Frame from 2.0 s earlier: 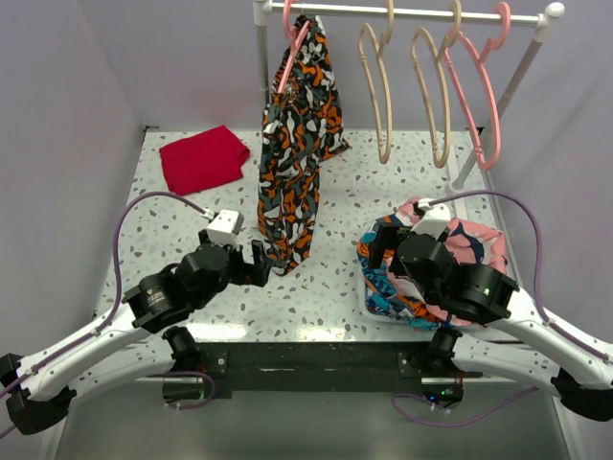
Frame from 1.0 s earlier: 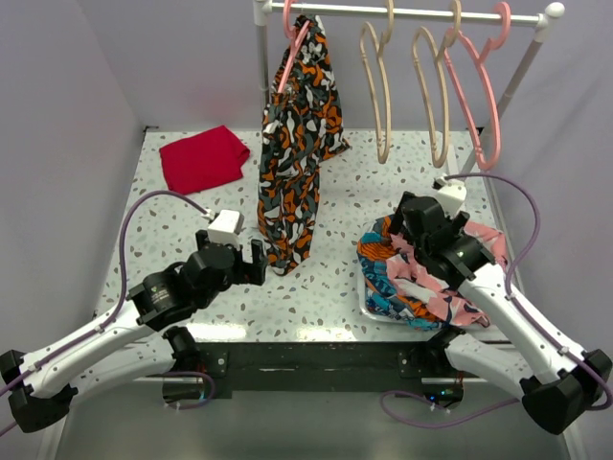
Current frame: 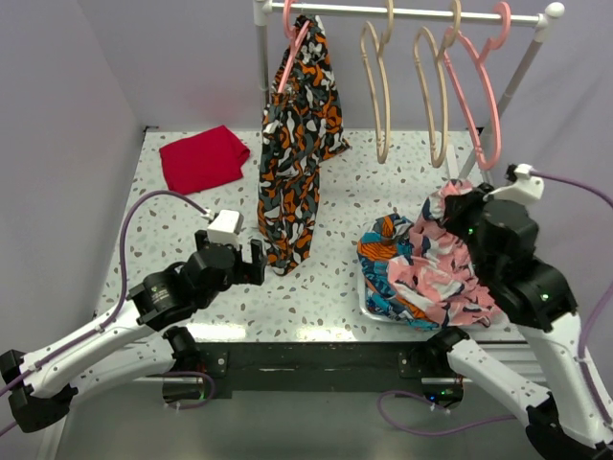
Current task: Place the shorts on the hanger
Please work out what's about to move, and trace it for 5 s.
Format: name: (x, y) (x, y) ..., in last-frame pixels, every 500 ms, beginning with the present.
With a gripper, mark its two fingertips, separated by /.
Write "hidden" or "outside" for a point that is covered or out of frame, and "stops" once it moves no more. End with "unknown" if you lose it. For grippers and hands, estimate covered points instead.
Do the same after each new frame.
pink patterned shorts: (443, 265) (437, 240) (399, 257) (386, 264) (381, 270) (381, 271) stops
robot's left gripper: (230, 251)/(265, 258) (228, 235)/(263, 244) (254, 230)/(286, 244) (270, 255)/(294, 265) (271, 272)/(291, 277) (272, 269)/(294, 274) (278, 264)/(300, 268) (279, 263)/(301, 267) (279, 259)/(298, 263) (285, 271)/(300, 275) (292, 280)/(306, 284)
robot's right gripper: (449, 196)/(449, 196) (443, 159)/(443, 159) (331, 229)/(331, 229) (309, 283)/(322, 278) (343, 236)/(369, 231) (358, 235)/(361, 234) (358, 238)/(391, 231) (368, 238)/(368, 238) (376, 285)/(376, 285) (382, 298)/(382, 298) (383, 298)/(383, 298)

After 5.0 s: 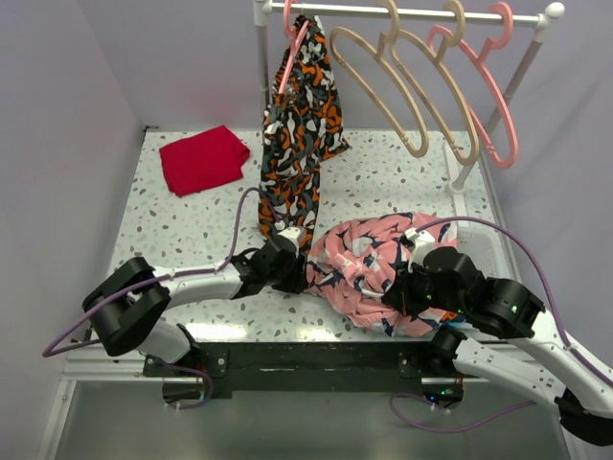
pink patterned shorts: (376, 271) (368, 263) (344, 243) (304, 228) (301, 271) stops
beige hanger: (385, 79) (385, 79) (385, 79) (384, 79) (378, 77) (374, 77) (374, 76) (376, 74) (376, 77) (365, 73) (374, 75)
robot's left gripper: (292, 280)/(306, 284) (295, 258)/(295, 258) (233, 171)/(233, 171) (219, 175)/(219, 175) (238, 244)/(238, 244) (250, 239)/(250, 239) stops
robot's right gripper: (383, 298)/(383, 298) (387, 272)/(387, 272) (350, 188)/(350, 188) (348, 178)/(348, 178) (335, 231)/(356, 228) (346, 134)/(377, 135) (330, 96)/(363, 102) (352, 116)/(369, 119) (372, 118)/(380, 119) (370, 113)/(371, 112) (382, 116)/(383, 116)

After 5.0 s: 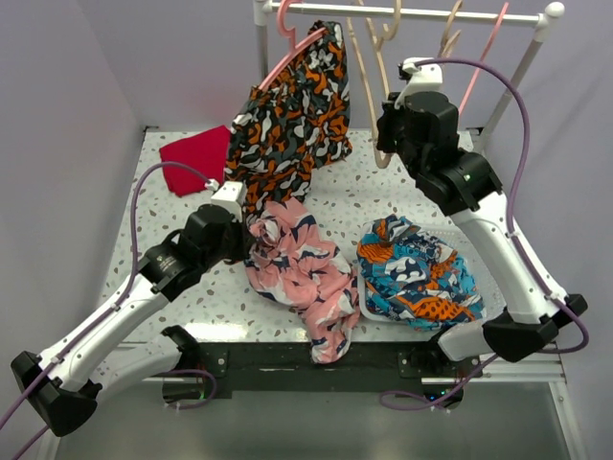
pink patterned shorts: (303, 272) (301, 273) (299, 274) (298, 274) (297, 274) (297, 274) (297, 274) (297, 274) (296, 275) (294, 275) (286, 276)
beige hanger: (374, 75) (358, 158) (339, 255) (323, 270) (317, 267) (323, 248) (325, 249) (324, 260) (319, 267) (315, 273) (304, 265)
robot's left gripper: (253, 238)/(253, 238) (243, 253)/(243, 253) (236, 252)/(236, 252) (239, 251)/(239, 251) (236, 253)/(236, 253) (237, 255)/(237, 255) (238, 254)/(238, 254) (238, 253)/(238, 253) (237, 252)/(237, 252) (235, 251)/(235, 251) (227, 248)/(227, 248)
robot's right gripper: (382, 121)/(383, 121) (384, 217)/(384, 216) (378, 282)/(379, 281) (365, 293)/(366, 293) (362, 289)/(363, 288) (362, 269)/(363, 269) (369, 273)/(370, 272) (369, 282)/(370, 281) (365, 288)/(366, 287) (364, 292)/(364, 292) (356, 282)/(357, 282)

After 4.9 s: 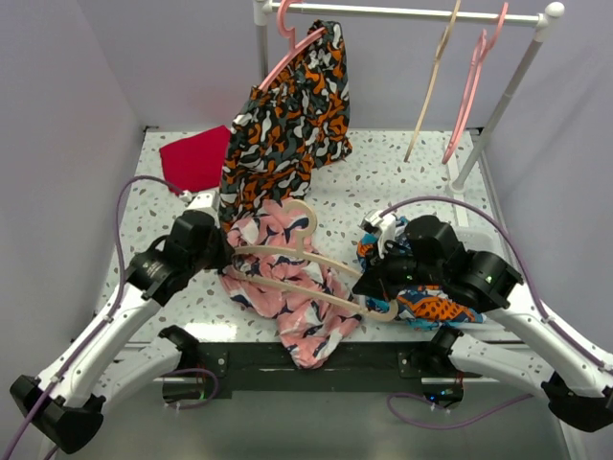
pink patterned shorts: (289, 277) (275, 274) (227, 290) (219, 294) (217, 292) stops
beige hanger: (306, 269) (298, 253) (259, 253) (241, 251) (237, 246) (237, 245) (241, 243) (240, 240) (233, 237) (227, 236) (221, 240)
robot's left gripper: (232, 250)/(232, 250) (215, 240)/(215, 240) (195, 235)/(195, 235) (200, 235)/(224, 236) (226, 212)/(248, 225) (240, 215)/(256, 225) (246, 215)/(251, 218) (246, 214)/(256, 219) (234, 206)/(239, 208) (223, 203)/(229, 204) (217, 206)/(223, 208)
robot's right gripper: (354, 287)/(355, 286) (351, 274)/(351, 273) (297, 288)/(298, 287) (281, 280)/(281, 279) (276, 276)/(277, 275) (276, 276)/(277, 276) (282, 276)/(282, 275) (281, 273)/(282, 272) (287, 267)/(301, 254) (300, 284)/(309, 279) (270, 272)/(279, 270)

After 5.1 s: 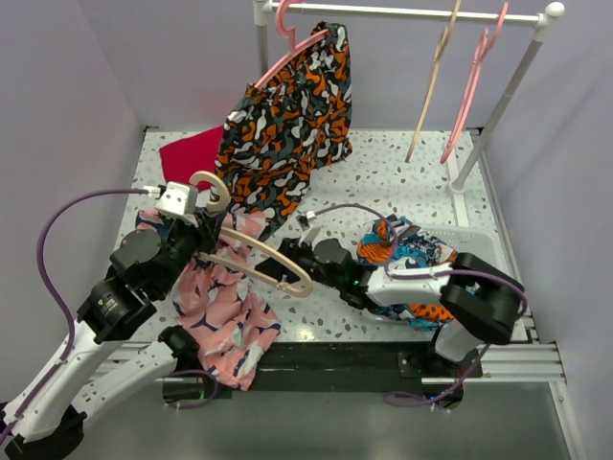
pink patterned shorts: (214, 292) (214, 293) (214, 294) (215, 292) (214, 291) (223, 287) (229, 285) (233, 281) (237, 271) (244, 255) (247, 255)
beige hanger: (219, 241) (219, 250) (218, 255) (213, 251) (206, 240) (207, 234) (208, 233) (207, 233) (204, 222) (203, 196) (208, 188)
robot's left gripper: (218, 207)/(224, 209) (219, 216)/(224, 218) (221, 218)/(226, 221) (214, 215)/(219, 217) (196, 209)/(202, 210) (195, 206)/(201, 205) (194, 204)/(200, 204) (193, 207)/(199, 207) (196, 204)/(202, 204) (206, 163)/(212, 163) (200, 143)/(207, 145)
robot's right gripper: (257, 267)/(267, 265) (223, 243)/(238, 242) (226, 250)/(241, 250) (247, 264)/(247, 264) (269, 274)/(269, 274) (295, 259)/(295, 259) (313, 255)/(313, 255) (316, 239)/(316, 239) (283, 205)/(283, 205) (245, 174)/(245, 174) (289, 191)/(310, 172)

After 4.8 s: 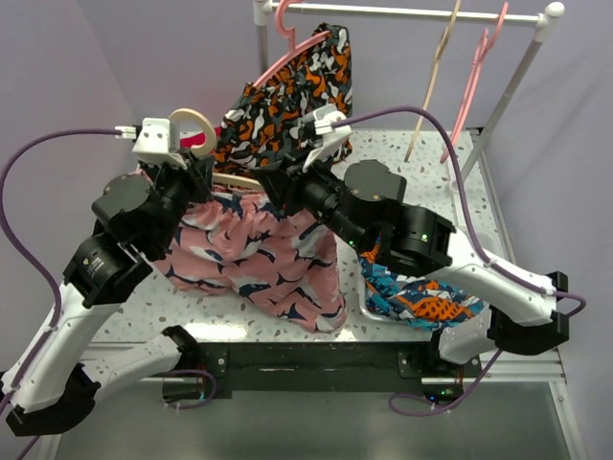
pink patterned shorts: (248, 247) (246, 264) (247, 278) (248, 280) (251, 278) (254, 279) (270, 282) (307, 261) (353, 227) (362, 220) (343, 197)
beige hanger: (204, 179) (213, 199) (223, 218) (226, 222) (230, 221) (235, 225) (258, 231) (326, 209) (385, 167) (363, 152) (351, 124)
robot's left gripper: (204, 153)/(210, 154) (215, 163)/(221, 166) (230, 193)/(235, 196) (229, 192)/(235, 195) (234, 192)/(239, 195) (241, 194)/(247, 197) (235, 193)/(266, 217) (186, 175)/(221, 203) (181, 172)/(213, 193) (214, 176)/(244, 192) (215, 178)/(245, 194)
robot's right gripper: (256, 170)/(262, 167) (334, 225)/(354, 197) (305, 283)/(320, 253) (311, 282)/(326, 254) (288, 281)/(294, 269) (290, 270)/(290, 269) (307, 281)/(308, 279) (371, 274)/(372, 272) (425, 240)/(427, 239) (375, 216)/(378, 216) (342, 186)/(344, 186)

